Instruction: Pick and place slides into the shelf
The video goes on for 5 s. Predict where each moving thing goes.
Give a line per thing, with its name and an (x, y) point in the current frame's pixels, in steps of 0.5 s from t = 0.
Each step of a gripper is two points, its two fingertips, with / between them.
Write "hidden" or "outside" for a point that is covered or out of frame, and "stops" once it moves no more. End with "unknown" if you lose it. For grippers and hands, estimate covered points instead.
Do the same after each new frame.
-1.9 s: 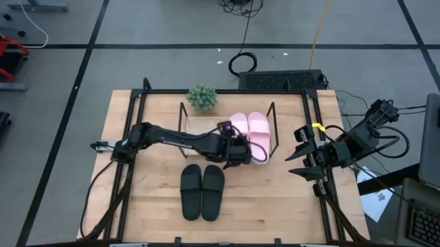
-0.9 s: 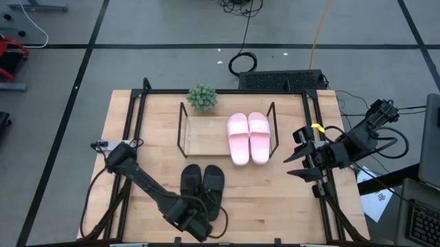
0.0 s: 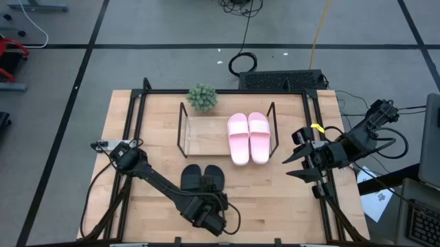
black slide sandal: (212, 192) (212, 192) (212, 192) (213, 192) (216, 190) (219, 171) (219, 150) (218, 144) (216, 144) (216, 145) (214, 140)
robot's left gripper: (217, 189)/(218, 199) (213, 186)/(214, 196) (216, 181)/(217, 190) (216, 177)/(217, 185) (219, 177)/(219, 177) (221, 161)/(221, 161) (222, 136)/(222, 136) (223, 133)/(223, 133) (213, 127)/(213, 127) (220, 139)/(220, 139) (214, 127)/(214, 127)

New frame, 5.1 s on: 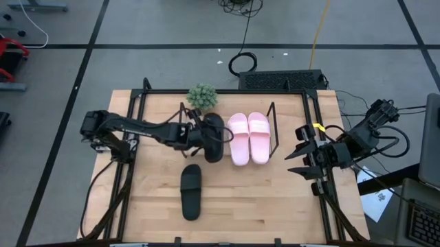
robot's left gripper: (214, 124)/(214, 124) (218, 123)/(218, 123) (218, 120)/(218, 120) (220, 120)/(220, 120) (222, 122)/(222, 122) (222, 123)/(222, 123) (223, 124)/(223, 126) (222, 124)/(223, 128) (222, 126)/(223, 130) (222, 129)/(223, 132) (222, 130)/(223, 134)
robot's right gripper: (289, 169)/(286, 160) (289, 169)/(286, 160) (289, 169)/(286, 160) (289, 169)/(286, 160) (288, 170)/(286, 161) (288, 169)/(285, 160) (287, 170)/(285, 161) (287, 170)/(285, 161) (287, 170)/(285, 161) (287, 171)/(284, 162) (280, 177)/(278, 168)

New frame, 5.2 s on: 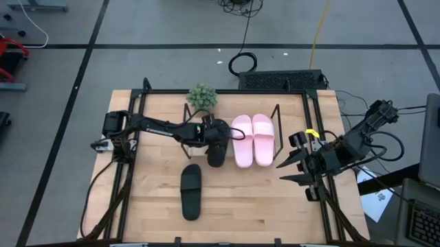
robot's left gripper: (222, 131)/(224, 135) (223, 131)/(225, 134) (223, 127)/(226, 135) (224, 130)/(227, 138) (224, 125)/(227, 133) (226, 123)/(228, 132) (226, 124)/(228, 132) (227, 129)/(230, 138) (230, 126)/(233, 134) (227, 128)/(230, 136) (228, 133)/(230, 142)

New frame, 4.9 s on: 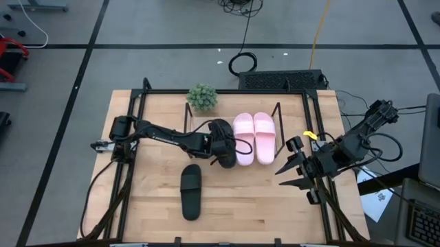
robot's left gripper: (228, 132)/(230, 141) (230, 134)/(233, 143) (214, 142)/(219, 150) (209, 150)/(216, 156) (213, 154)/(221, 158) (212, 144)/(220, 148) (212, 141)/(220, 145) (213, 140)/(221, 144) (212, 136)/(220, 139) (214, 136)/(222, 140) (214, 132)/(222, 135)
robot's right gripper: (280, 183)/(276, 175) (280, 183)/(276, 175) (280, 183)/(276, 175) (282, 181)/(279, 173) (296, 169)/(292, 161) (304, 162)/(301, 153) (303, 162)/(300, 154) stops

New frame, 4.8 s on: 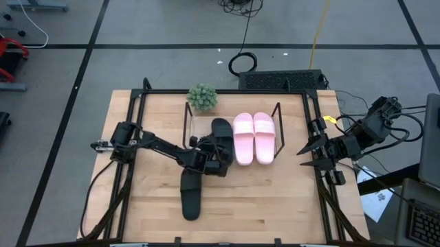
robot's left gripper: (214, 133)/(222, 136) (216, 133)/(222, 136) (218, 135)/(223, 137) (218, 136)/(222, 138) (216, 135)/(221, 137) (217, 136)/(222, 139) (217, 138)/(222, 141) (220, 144)/(224, 147) (216, 153)/(219, 159) (190, 195)/(192, 202) (186, 216)/(189, 221)
robot's right gripper: (301, 164)/(298, 155) (301, 164)/(298, 155) (301, 164)/(298, 155) (300, 164)/(297, 156) (300, 164)/(297, 156) (300, 164)/(297, 156) (300, 165)/(297, 156) (300, 165)/(297, 157) (301, 165)/(298, 157) (299, 180)/(294, 172) (294, 183)/(289, 175)

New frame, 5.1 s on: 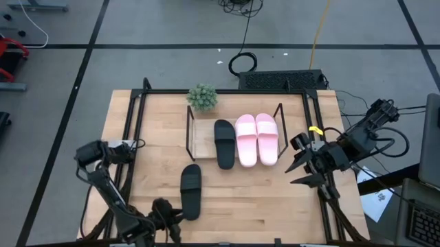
robot's left gripper: (184, 212)/(187, 216) (195, 205)/(198, 208) (202, 199)/(204, 198) (202, 197)/(203, 197) (210, 204)/(210, 204) (194, 191)/(194, 191) (189, 198)/(190, 198) (190, 197)/(190, 198) (187, 190)/(191, 195) (186, 184)/(191, 191) (187, 182)/(191, 187)
robot's right gripper: (291, 181)/(287, 173) (290, 182)/(286, 174) (289, 183)/(284, 175) (311, 182)/(305, 174) (309, 182)/(304, 174) (291, 186)/(287, 178) (283, 187)/(279, 178) (281, 189)/(277, 181) stops

